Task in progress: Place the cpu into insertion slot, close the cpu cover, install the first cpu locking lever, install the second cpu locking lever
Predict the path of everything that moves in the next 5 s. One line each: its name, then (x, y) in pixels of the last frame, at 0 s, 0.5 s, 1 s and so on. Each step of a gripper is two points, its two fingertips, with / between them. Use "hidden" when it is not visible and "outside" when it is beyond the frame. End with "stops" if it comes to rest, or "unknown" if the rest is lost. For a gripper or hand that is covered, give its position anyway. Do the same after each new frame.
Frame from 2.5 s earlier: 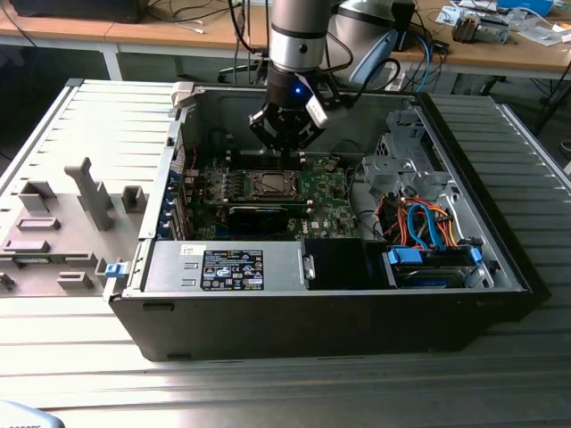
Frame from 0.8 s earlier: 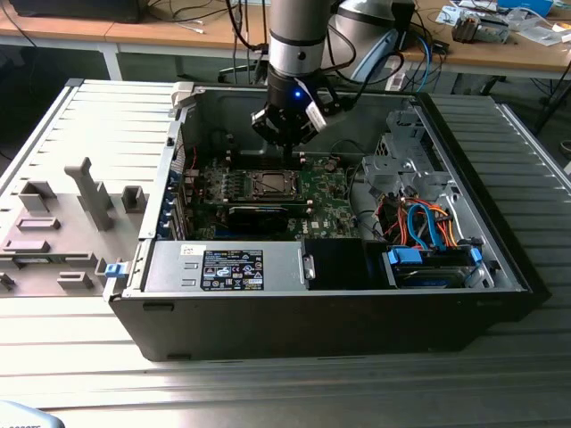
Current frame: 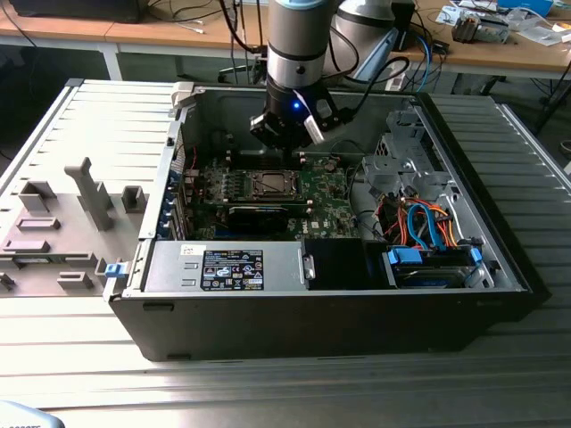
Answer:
gripper: (287, 161)/(287, 161) (286, 162)/(285, 162) (282, 162)/(281, 162) (279, 162)/(278, 162) (275, 162)/(275, 162) (273, 163)/(273, 163) (273, 165)/(272, 165) (276, 166)/(276, 166) (278, 169)/(277, 169) (278, 172)/(278, 172) (279, 177)/(279, 177)

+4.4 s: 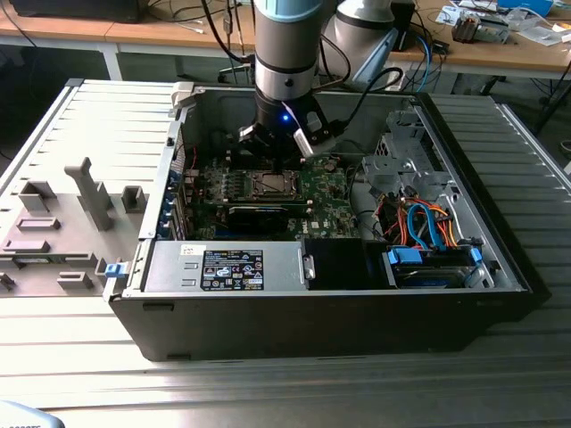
gripper: (278, 171)/(278, 171) (279, 175)/(279, 175) (279, 183)/(279, 183) (271, 186)/(271, 186) (263, 188)/(262, 188) (260, 192)/(259, 192) (258, 193)/(258, 194) (257, 194)/(257, 194) (257, 195)/(256, 195) (255, 195)/(255, 195) (253, 197)/(252, 197)

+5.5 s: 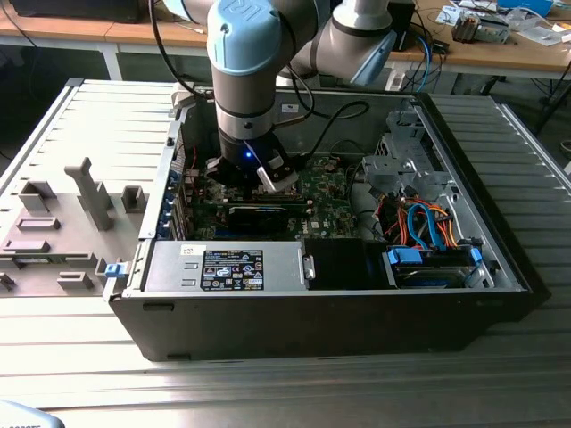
gripper: (250, 197)/(249, 197) (250, 197)/(249, 197) (250, 195)/(249, 195) (250, 195)/(249, 195) (250, 195)/(249, 195) (250, 194)/(250, 194) (252, 190)/(252, 190) (259, 189)/(259, 189) (265, 188)/(265, 188) (268, 187)/(268, 187) (270, 188)/(270, 188)

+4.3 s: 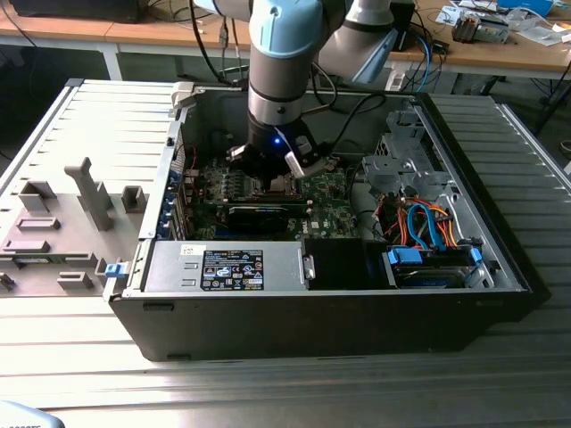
gripper: (267, 187)/(267, 187) (269, 188)/(269, 188) (271, 188)/(271, 188) (272, 187)/(272, 187) (272, 180)/(272, 180) (273, 172)/(273, 172) (273, 168)/(273, 168) stops

